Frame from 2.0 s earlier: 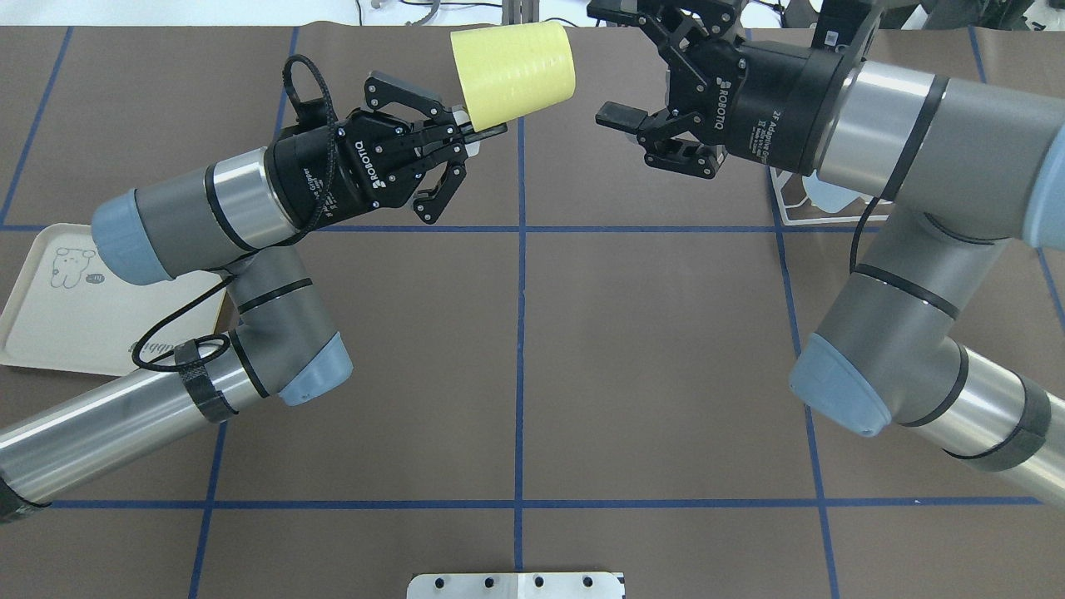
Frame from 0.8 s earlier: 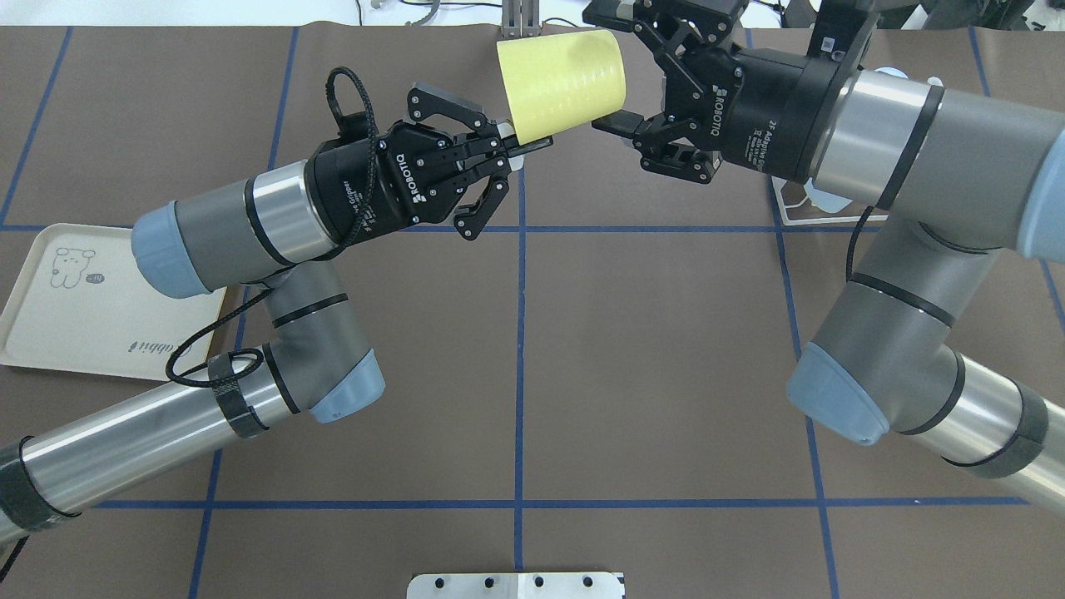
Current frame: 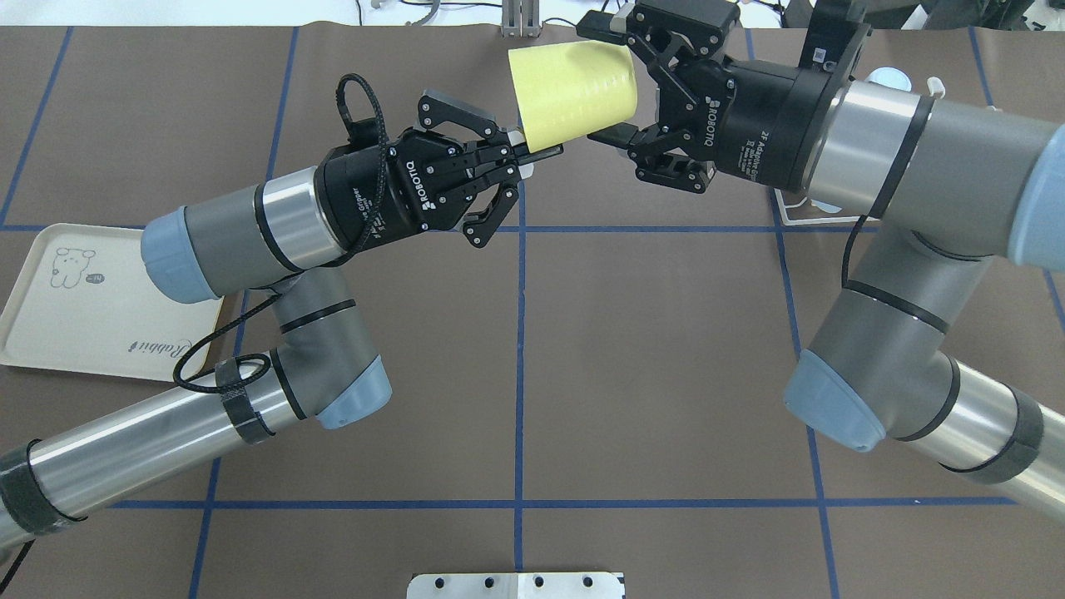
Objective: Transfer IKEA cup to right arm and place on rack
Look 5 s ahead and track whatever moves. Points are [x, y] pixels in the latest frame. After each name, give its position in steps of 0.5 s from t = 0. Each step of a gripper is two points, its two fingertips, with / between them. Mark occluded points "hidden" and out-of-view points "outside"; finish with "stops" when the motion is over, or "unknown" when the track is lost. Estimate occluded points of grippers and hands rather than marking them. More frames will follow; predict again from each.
yellow cup: [572, 93] [580, 98] [599, 108] [672, 105] [778, 82] [888, 57] [984, 36] [991, 48] [985, 57] [962, 60] [958, 70]
robot's left gripper: [562, 141]/[561, 138] [567, 145]/[567, 142] [568, 160]/[555, 114] [551, 160]/[524, 70] [541, 148]/[514, 59] [532, 142]/[506, 58] [530, 145]/[506, 64] [533, 148]/[510, 68] stops
robot's right gripper: [584, 29]/[593, 122] [579, 42]/[586, 114] [601, 56]/[604, 122] [673, 57]/[669, 121] [769, 28]/[774, 77] outside/[909, 16] [972, 12]/[1010, 22] [975, 32]/[1018, 37] [950, 36]/[993, 38] [936, 41]/[981, 41] [935, 49]/[980, 47]

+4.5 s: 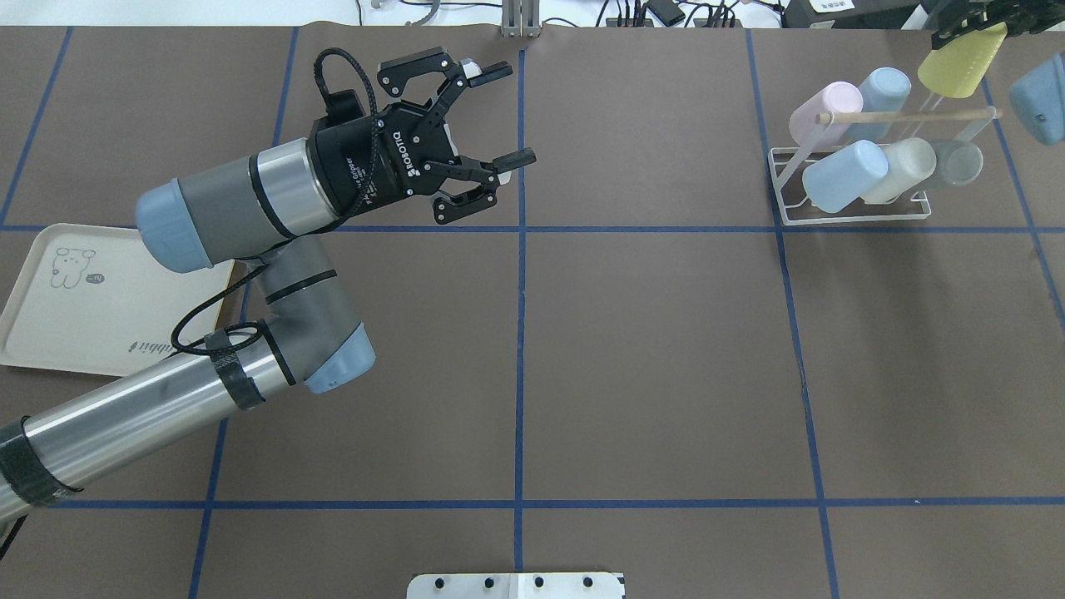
yellow cup: [962, 60] [958, 70] [954, 80] [941, 93] [927, 103] stops
robot's left gripper: [534, 150]/[512, 70] [535, 150]/[513, 70] [537, 150]/[514, 69] [537, 149]/[515, 68] [532, 152]/[516, 73] [430, 108]/[443, 42] [189, 43]/[213, 11] outside/[35, 20] outside outside outside
robot's right gripper: [936, 41]/[981, 40] [935, 49]/[980, 47] [931, 59]/[976, 56] [924, 68]/[985, 64] [920, 63]/[982, 58] [970, 34]/[1033, 31] [1063, 29]/outside outside outside outside outside

